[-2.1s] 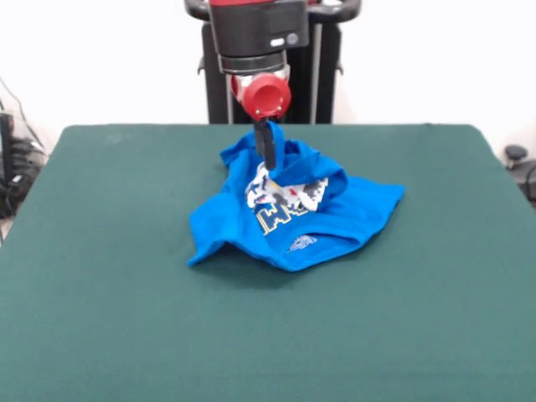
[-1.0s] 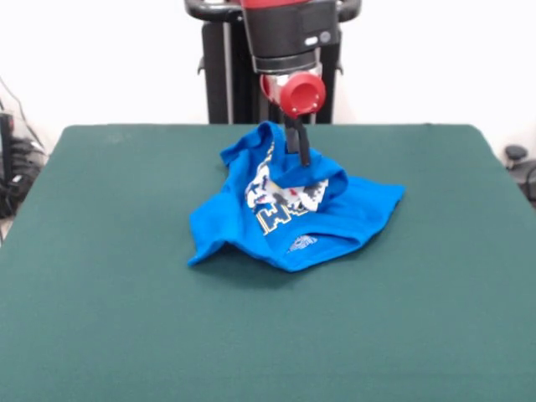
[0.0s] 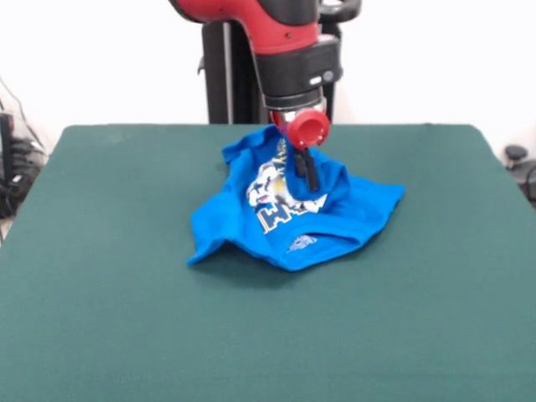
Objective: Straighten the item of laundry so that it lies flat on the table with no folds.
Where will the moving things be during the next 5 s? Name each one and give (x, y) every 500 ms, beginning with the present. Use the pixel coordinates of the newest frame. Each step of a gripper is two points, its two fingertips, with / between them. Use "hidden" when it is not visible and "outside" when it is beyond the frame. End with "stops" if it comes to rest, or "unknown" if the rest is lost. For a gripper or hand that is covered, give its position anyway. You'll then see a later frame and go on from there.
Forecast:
blue printed T-shirt: (290, 203) (290, 203) (291, 202) (292, 202) (295, 198) (304, 185) (312, 170) (316, 165) stops
gripper: (310, 190)/(302, 180) (319, 183)/(319, 183) (311, 165)/(311, 165) (307, 149)/(307, 149) (313, 138)/(313, 138) (339, 113)/(339, 113) (355, 98)/(354, 98) (364, 100)/(350, 92) (353, 105)/(339, 97) (344, 116)/(329, 108) (325, 134)/(311, 126)

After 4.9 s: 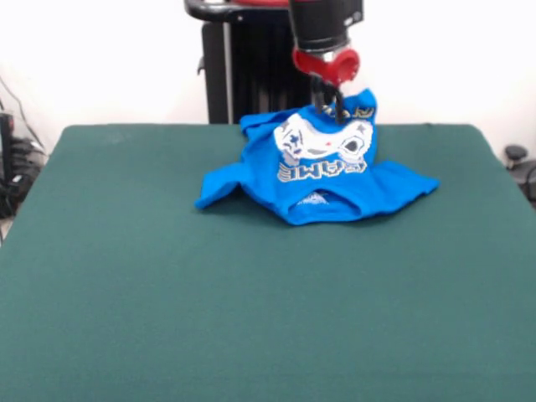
blue printed T-shirt: (316, 165) (316, 165) (316, 165) (316, 165) (316, 165) (316, 164) (316, 163) (313, 164) (311, 166) (309, 168) (303, 178)
gripper: (335, 126)/(321, 118) (301, 150)/(287, 140) (255, 175)/(243, 165) (239, 197)/(228, 186) (244, 207)/(234, 195) (245, 199)/(238, 191) (242, 189)/(242, 189) (227, 196)/(227, 196) (220, 206)/(220, 206) (226, 216)/(226, 216) (232, 219)/(232, 219)

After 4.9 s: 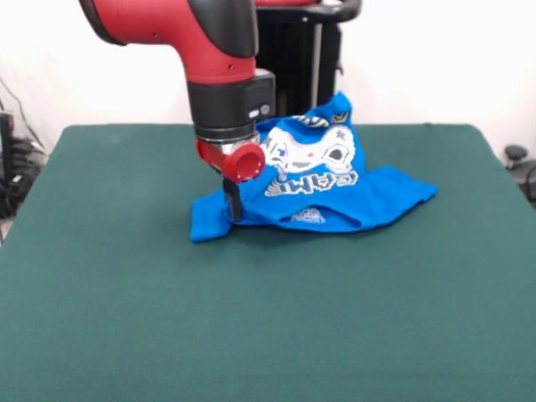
blue printed T-shirt: (304, 175) (297, 191) (289, 211) (288, 219) stops
gripper: (231, 219)/(231, 219) (227, 224)/(227, 224) (212, 246)/(212, 246) (228, 268)/(212, 257) (209, 260)/(194, 249) (185, 253)/(171, 243) (183, 263)/(171, 252) (191, 272)/(181, 260) (215, 281)/(205, 269) (222, 279)/(214, 271) (240, 267)/(240, 267)

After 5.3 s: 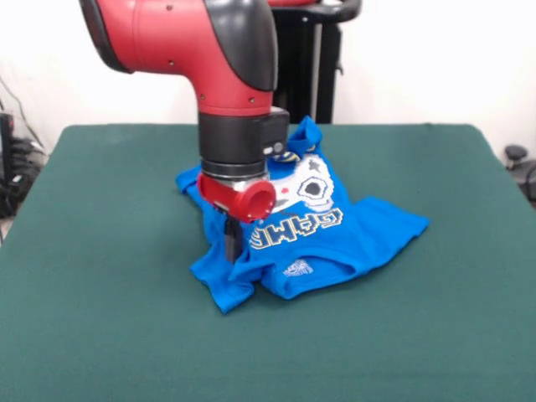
gripper: (231, 264)/(231, 264) (180, 261)/(180, 261) (145, 255)/(145, 255) (139, 260)/(128, 248) (152, 268)/(140, 257) (172, 277)/(159, 267) (179, 277)/(165, 266) (193, 271)/(180, 261) (207, 266)/(193, 255) (216, 265)/(202, 255) (223, 269)/(210, 259)

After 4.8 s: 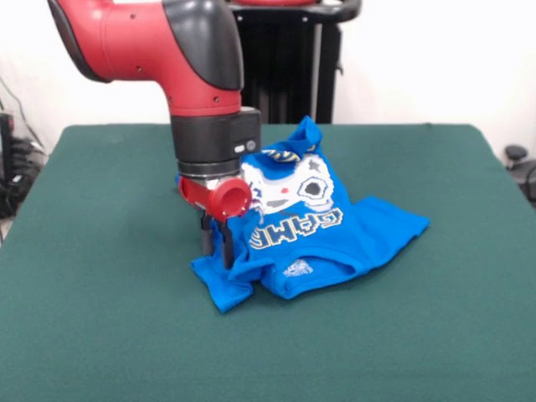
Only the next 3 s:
gripper: (222, 268)/(208, 257) (224, 270)/(210, 259) (225, 271)/(211, 260) (232, 273)/(214, 259) (223, 269)/(205, 252) (211, 275)/(194, 257) (212, 276)/(195, 258)

